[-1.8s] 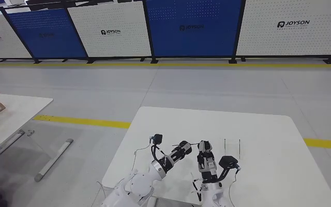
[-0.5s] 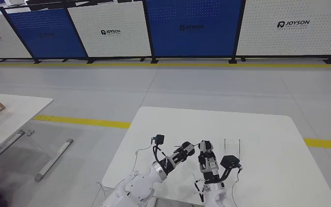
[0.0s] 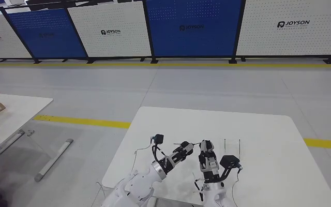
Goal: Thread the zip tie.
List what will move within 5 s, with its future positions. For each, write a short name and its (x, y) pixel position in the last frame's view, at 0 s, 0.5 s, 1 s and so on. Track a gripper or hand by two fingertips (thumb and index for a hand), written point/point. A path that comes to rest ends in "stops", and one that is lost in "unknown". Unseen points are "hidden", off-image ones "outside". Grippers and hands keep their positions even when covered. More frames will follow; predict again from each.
black zip tie: (184, 144) (184, 144) (184, 143) (184, 142) (188, 142) (187, 138) (188, 138) (189, 137) stops
black zip tie: (201, 143) (200, 142) (200, 142) (201, 141) (204, 140) (202, 135) (203, 134) (205, 134) (206, 135) (207, 136) (205, 138)
robot's left gripper: (192, 144)/(193, 144) (187, 141)/(189, 140) (188, 141)/(189, 141) (189, 140)/(189, 140) (192, 140)/(192, 140) (192, 135)/(192, 135) (192, 135)/(192, 135) (193, 136)/(193, 136) stops
robot's right gripper: (203, 140)/(203, 140) (203, 140)/(204, 140) (203, 139)/(203, 139) (203, 138)/(207, 139) (203, 142)/(225, 145) (198, 146)/(225, 140) (198, 146)/(225, 141) (197, 145)/(222, 141) (197, 140)/(209, 138) (196, 140)/(208, 137) (201, 137)/(203, 137)

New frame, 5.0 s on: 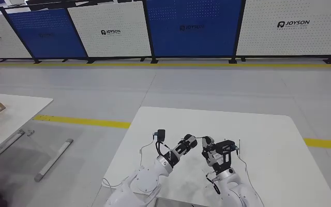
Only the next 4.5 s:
black zip tie: (191, 138) (192, 137) (192, 137) (192, 137) (192, 137) (192, 137) (194, 137) (192, 135) (189, 134) (187, 132)
black zip tie: (205, 138) (208, 135) (209, 135) (207, 135) (204, 136) (205, 135) (203, 136) (200, 135) (196, 134) (193, 134)
robot's left gripper: (195, 136)/(195, 136) (195, 135)/(195, 135) (196, 135)/(196, 135) (196, 136)/(196, 136) (196, 135)/(196, 135) (198, 134)/(198, 134) (199, 134)/(199, 134) (199, 135)/(199, 135) (201, 137)/(201, 137) (192, 130)/(192, 130)
robot's right gripper: (201, 137)/(203, 137) (202, 139)/(202, 139) (199, 140)/(208, 138) (198, 138)/(205, 136) (200, 136)/(200, 136) (199, 136)/(199, 136) (199, 137)/(199, 137) (199, 137)/(199, 137) (199, 138)/(199, 138) (208, 137)/(222, 134)

